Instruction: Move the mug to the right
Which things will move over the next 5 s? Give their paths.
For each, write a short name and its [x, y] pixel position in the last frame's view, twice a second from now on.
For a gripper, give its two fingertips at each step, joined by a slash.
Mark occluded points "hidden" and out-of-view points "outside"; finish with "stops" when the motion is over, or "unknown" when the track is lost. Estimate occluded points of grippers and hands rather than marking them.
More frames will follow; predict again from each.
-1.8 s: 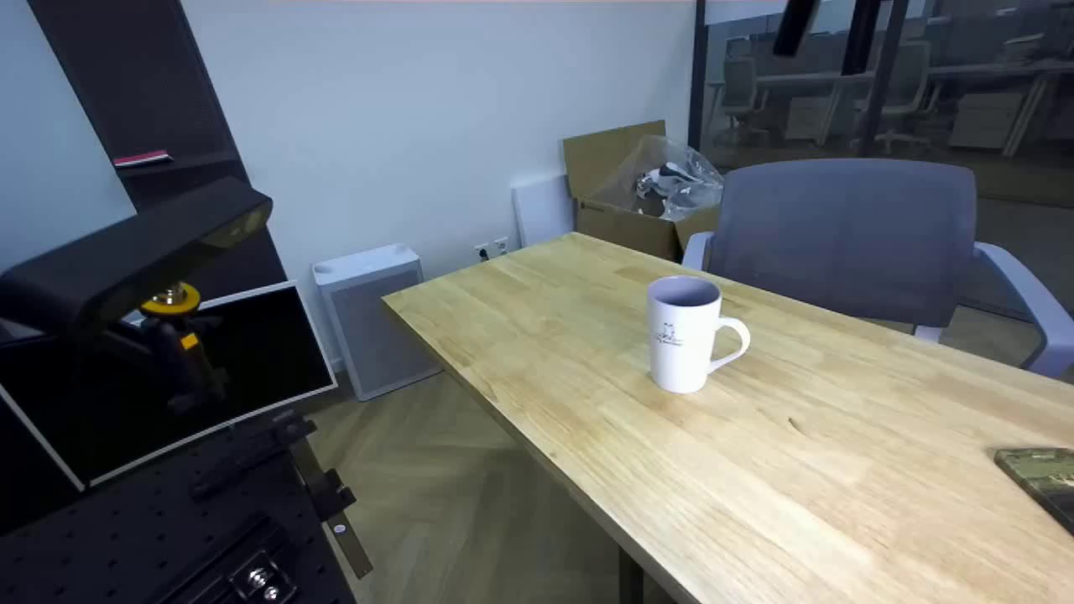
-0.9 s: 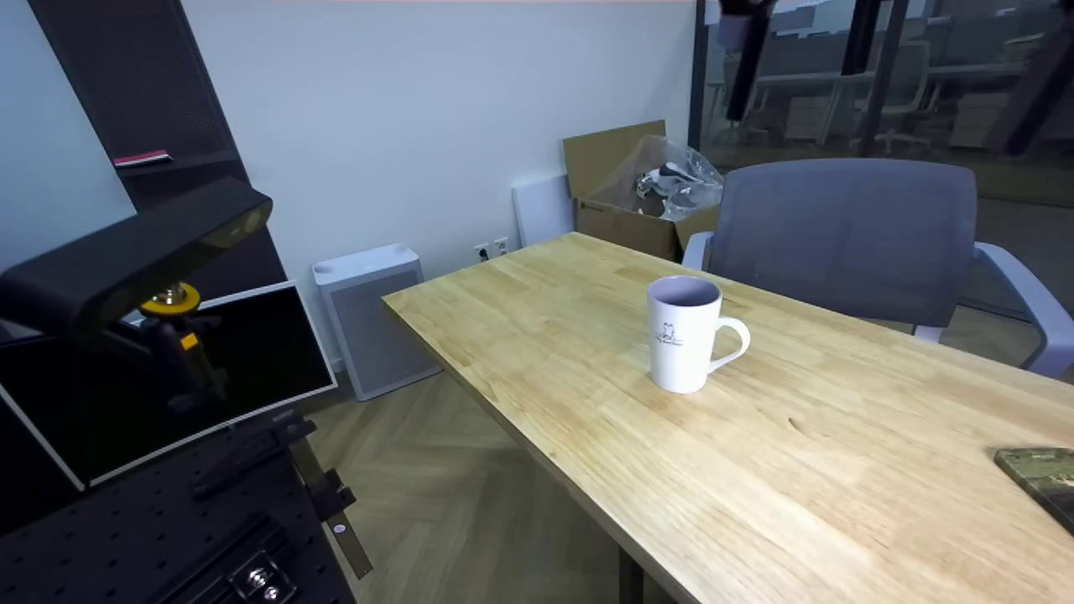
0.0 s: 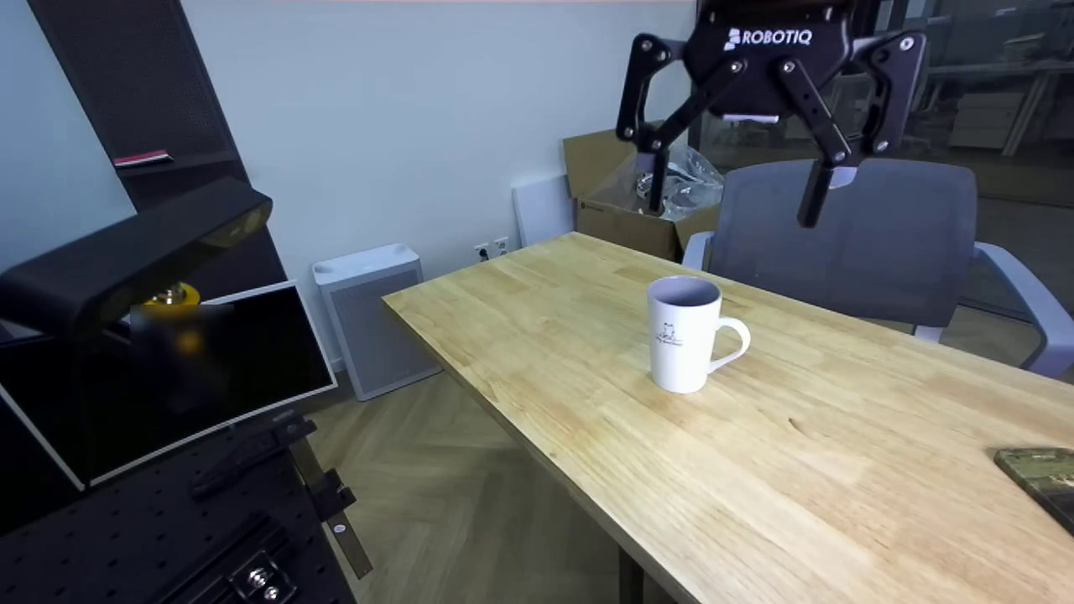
gripper: [802, 221]/[664, 208] [805, 218]/[667, 206] [751, 239]/[629, 227] [719, 243]/[619, 239] [700, 238]/[616, 236] [688, 241]/[612, 240] [687, 245]/[611, 244] [682, 255]/[607, 253] [681, 273]/[607, 272] [680, 294]/[606, 295] [686, 313]/[611, 313]

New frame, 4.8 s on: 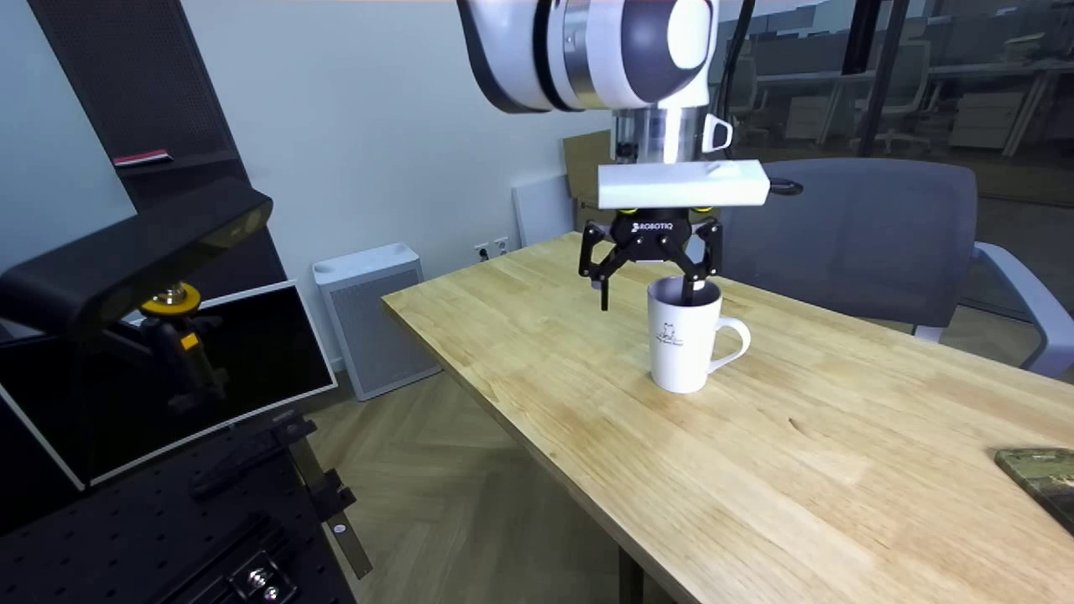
white mug: [690, 336] [690, 342] [691, 348] [697, 352] [707, 353] [719, 350] [738, 330] [751, 309] [744, 287] [717, 280] [717, 301]
gripper: [682, 307]/[608, 307] [694, 316]/[619, 316] [708, 325]/[632, 327] [708, 337]/[640, 339] [700, 346]/[668, 347] [682, 357]/[675, 357] [703, 340]/[695, 340] [721, 314]/[713, 314] [712, 290]/[705, 290] [684, 283]/[678, 284] [685, 310]/[680, 312]

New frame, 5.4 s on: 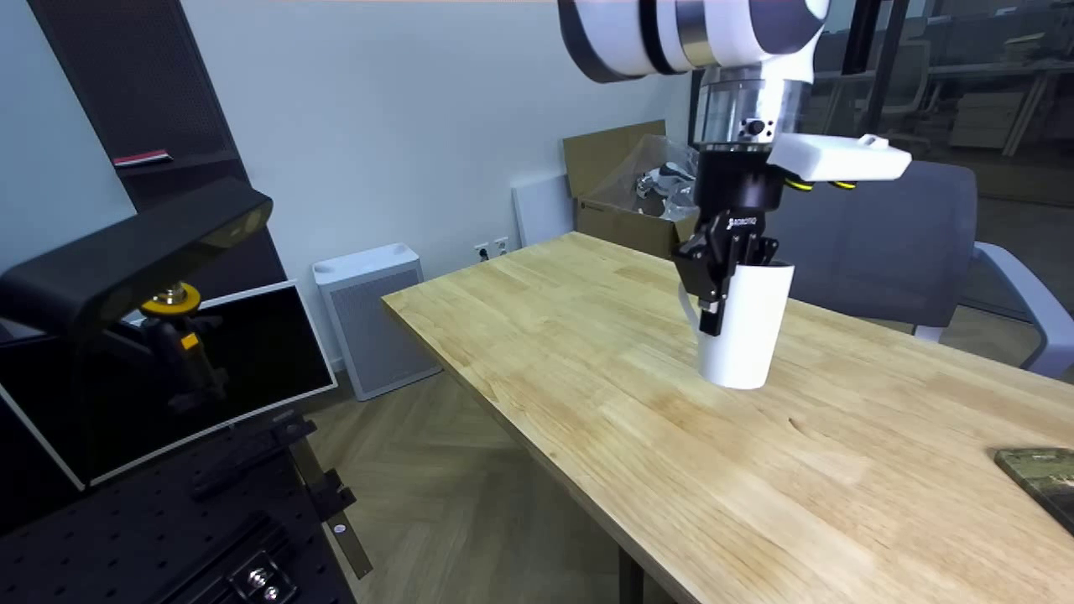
white mug: [740, 324] [764, 324] [825, 341] [905, 386] [978, 448] [1044, 507] [1072, 553] [1072, 580] [1072, 597] stops
gripper: [716, 331]/[711, 333] [737, 332]/[732, 334] [796, 351]/[791, 353] [874, 399]/[868, 402] [940, 453]/[934, 457] [1022, 524]/[1013, 529] outside/[1063, 564] outside outside outside outside

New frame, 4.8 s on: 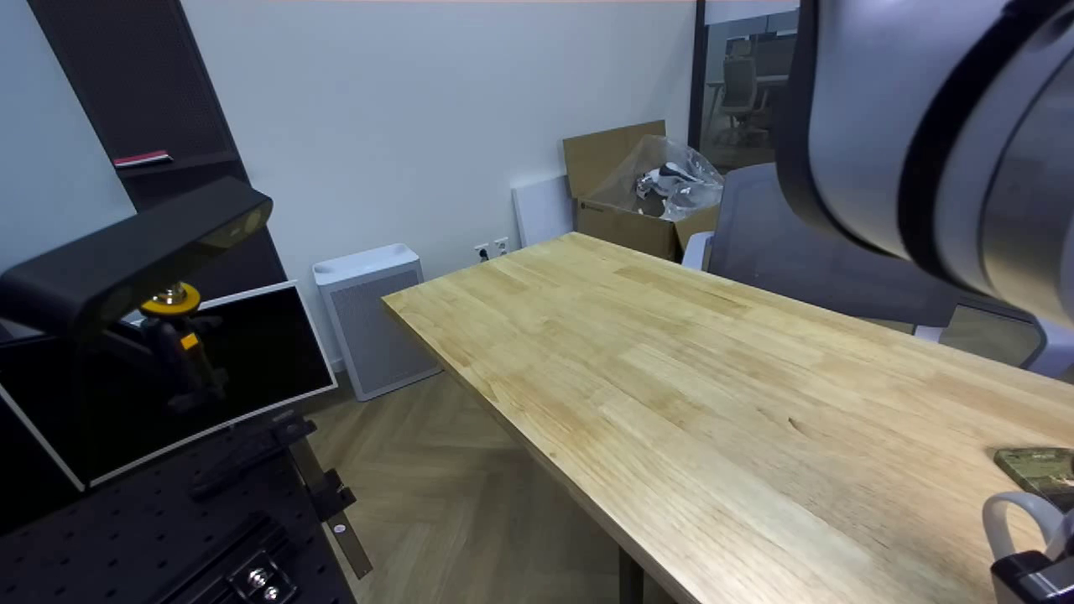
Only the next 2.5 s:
gripper: outside outside outside outside outside/[1041, 594] outside/[1030, 540]

